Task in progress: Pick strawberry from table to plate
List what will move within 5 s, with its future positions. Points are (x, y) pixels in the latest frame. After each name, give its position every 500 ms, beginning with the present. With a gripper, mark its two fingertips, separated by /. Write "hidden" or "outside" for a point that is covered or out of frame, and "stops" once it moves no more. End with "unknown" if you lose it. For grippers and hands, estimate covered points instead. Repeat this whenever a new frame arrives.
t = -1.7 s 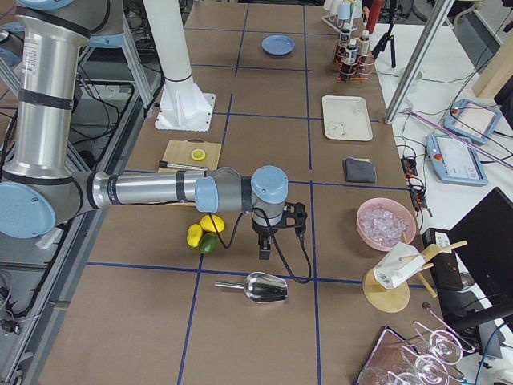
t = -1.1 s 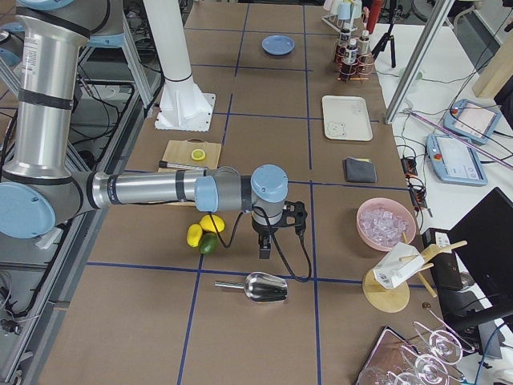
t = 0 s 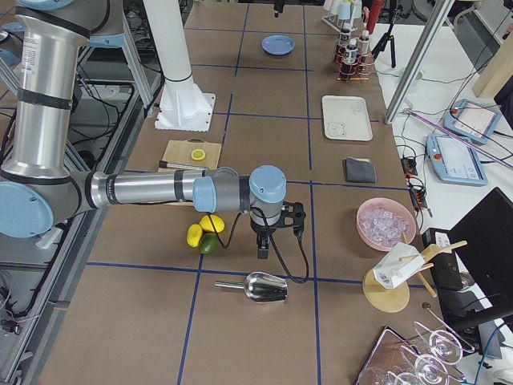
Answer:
blue plate: (278, 45) (278, 45) (278, 45) (278, 45) (278, 45) (280, 46) (282, 48) (278, 61) (268, 88) (263, 105) (261, 111)
robot's left gripper: (280, 14)/(276, 18) (283, 25)/(280, 30) (283, 32)/(279, 37) (281, 36)/(277, 40) (280, 38)/(277, 41) (280, 40)/(279, 41) (283, 40)/(283, 41) (278, 51)/(278, 51) (264, 82)/(264, 82) (260, 97)/(260, 97) (260, 104)/(260, 104)

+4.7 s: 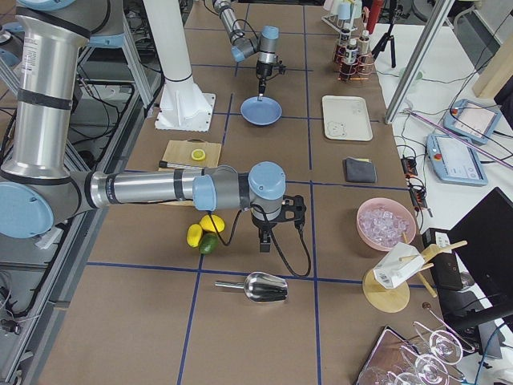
robot's left gripper: (259, 101)/(259, 101) (260, 104)/(260, 104) (261, 101)/(261, 102) (261, 89)/(261, 91) (260, 83)/(260, 85) (260, 83)/(260, 84) (260, 82)/(260, 84) (260, 82)/(260, 84) (260, 82)/(260, 84) (260, 81)/(261, 83) (268, 70)/(268, 71)
robot's right gripper: (264, 219)/(264, 246) (264, 218)/(265, 245) (264, 213)/(265, 239) (262, 201)/(261, 225) (262, 196)/(262, 217) (265, 200)/(266, 219) (266, 202)/(267, 221) (266, 204)/(268, 221) (267, 207)/(268, 217) (268, 189)/(268, 196) (259, 143)/(258, 150)

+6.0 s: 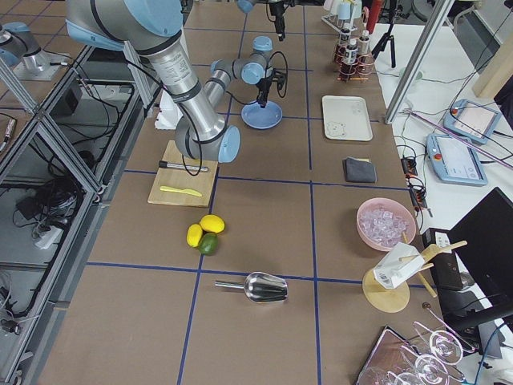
robot's left gripper: (283, 39)/(281, 42) (284, 39)/(282, 41) (284, 39)/(282, 42) (284, 39)/(282, 42) (284, 39)/(282, 42) (284, 39)/(281, 42) (282, 37)/(279, 40) (286, 16)/(281, 20) outside outside outside
robot's right gripper: (264, 104)/(263, 108) (263, 109)/(261, 113) (263, 112)/(261, 116) (263, 114)/(261, 118) (263, 113)/(261, 118) (266, 107)/(260, 118) (267, 108)/(261, 121) (269, 140)/(268, 156) (276, 194)/(279, 217) (263, 228)/(267, 255) (261, 227)/(264, 255)

